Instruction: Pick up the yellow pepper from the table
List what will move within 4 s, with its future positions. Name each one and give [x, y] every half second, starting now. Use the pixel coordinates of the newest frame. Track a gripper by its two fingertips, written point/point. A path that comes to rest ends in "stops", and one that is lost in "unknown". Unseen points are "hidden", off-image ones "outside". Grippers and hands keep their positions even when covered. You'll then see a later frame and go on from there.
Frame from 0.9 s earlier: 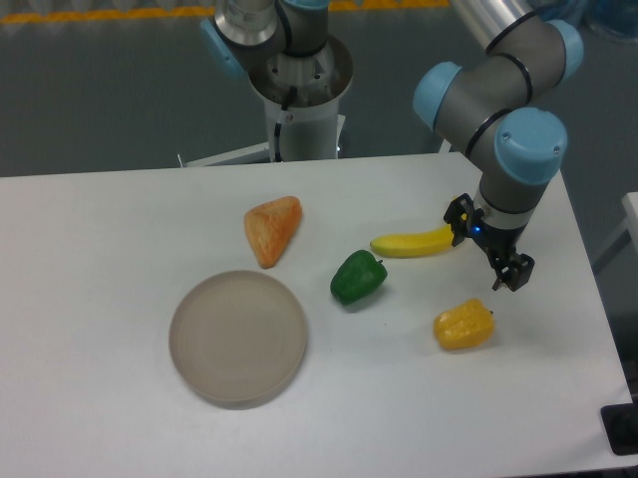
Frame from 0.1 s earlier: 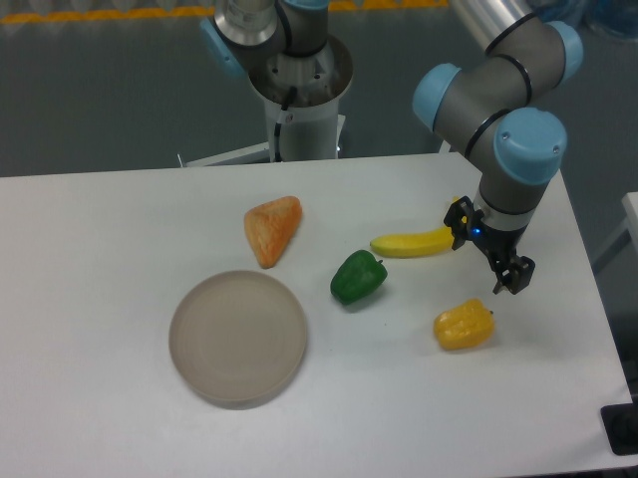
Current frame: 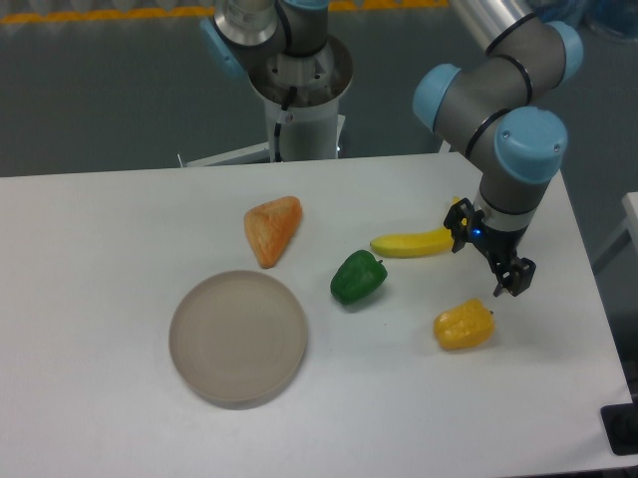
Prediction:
yellow pepper: [464, 326] [464, 326] [464, 326] [464, 326] [464, 326] [465, 326] [482, 300] [501, 276] [510, 267]
gripper: [499, 289]/[460, 250] [510, 321]/[470, 280] [504, 337]/[466, 294] [497, 349]/[464, 304] [479, 348]/[449, 303] [461, 339]/[447, 318] [481, 312]/[466, 293] [502, 279]/[487, 263] [506, 276]/[494, 263]

